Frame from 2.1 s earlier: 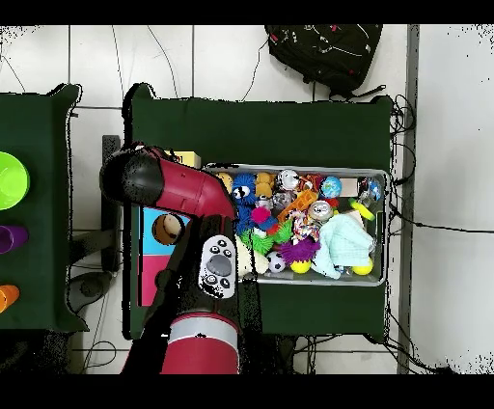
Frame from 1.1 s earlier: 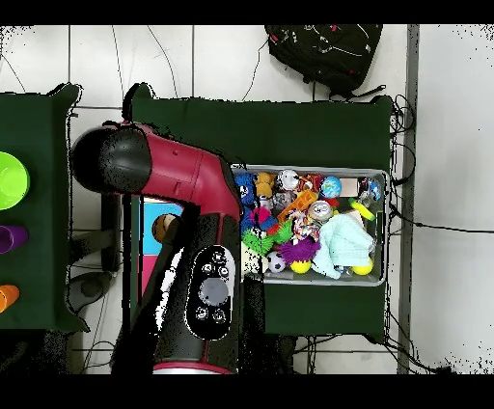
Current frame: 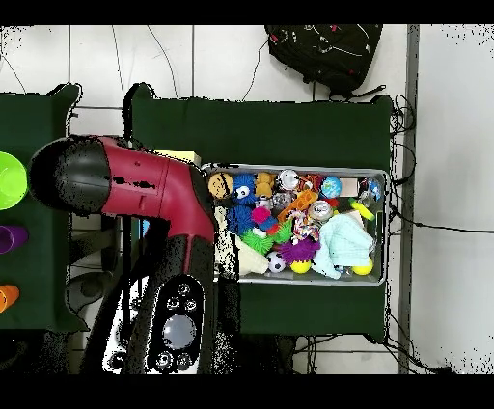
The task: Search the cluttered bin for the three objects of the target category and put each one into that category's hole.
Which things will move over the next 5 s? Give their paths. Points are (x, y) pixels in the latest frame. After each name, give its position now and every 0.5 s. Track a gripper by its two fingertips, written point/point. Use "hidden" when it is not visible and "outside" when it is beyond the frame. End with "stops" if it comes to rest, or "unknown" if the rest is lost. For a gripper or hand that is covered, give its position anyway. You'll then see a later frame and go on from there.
gripper: (125, 149)/(125, 149) (127, 184)/(127, 184) (132, 184)/(132, 184) (139, 176)/(139, 176) (144, 175)/(144, 175) (149, 174)/(149, 174) (152, 174)/(152, 174) (157, 168)/(157, 168) (169, 162)/(169, 162) (171, 151)/(171, 151) (184, 141)/(184, 141)

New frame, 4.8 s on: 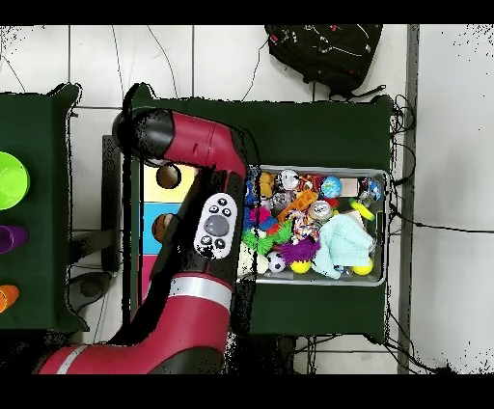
gripper: (178, 142)/(178, 142) (176, 148)/(176, 148) (134, 153)/(134, 153) (149, 119)/(149, 119) (219, 60)/(219, 60) (221, 26)/(221, 26) outside outside outside outside outside

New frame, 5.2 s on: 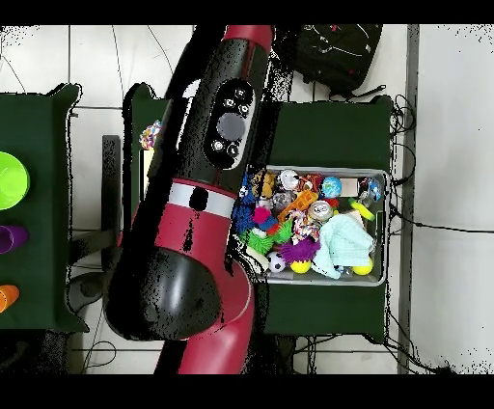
gripper: outside outside outside outside (129, 2)/(149, 10) (124, 11)/(143, 19) (105, 19)/(124, 27) (107, 17)/(125, 25) (114, 19)/(132, 27) (110, 40)/(127, 48) (104, 67)/(121, 75)

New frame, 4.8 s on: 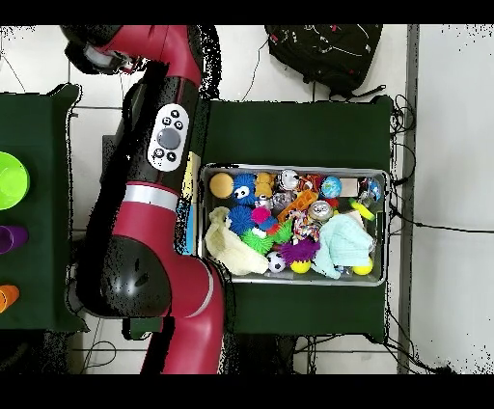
gripper: (105, 60)/(122, 68) (106, 71)/(123, 79) (115, 80)/(130, 87) (122, 86)/(136, 93) (119, 92)/(133, 99) (122, 93)/(136, 100) (123, 92)/(137, 99) (115, 93)/(129, 99) (101, 104)/(115, 110) (108, 104)/(123, 110) (112, 102)/(127, 108)

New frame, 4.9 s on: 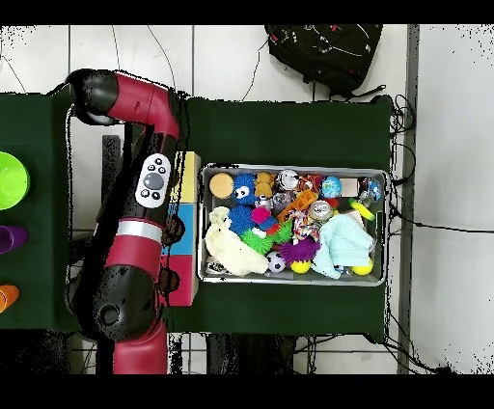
gripper: (112, 102)/(126, 109) (115, 100)/(129, 107) (110, 96)/(126, 102) (98, 94)/(114, 101) (103, 96)/(120, 103) (109, 98)/(125, 106) (111, 100)/(127, 106) (120, 103)/(136, 110) (133, 104)/(149, 111) (142, 102)/(158, 108) (137, 104)/(153, 110)

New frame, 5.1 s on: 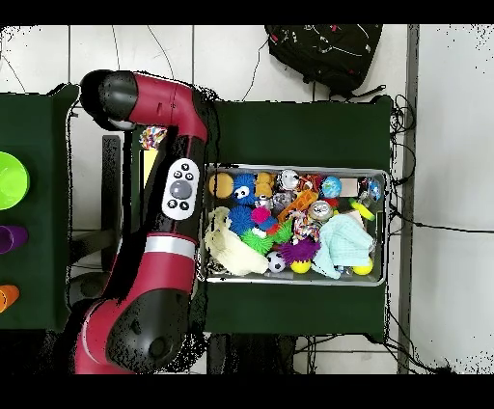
gripper: (135, 106)/(150, 111) (126, 112)/(141, 117) (120, 111)/(136, 116) (122, 116)/(137, 121) (132, 112)/(147, 119) (164, 97)/(179, 106) (205, 94)/(219, 102) (198, 97)/(213, 103) (165, 100)/(180, 105) (143, 97)/(159, 101) (131, 109)/(147, 112)

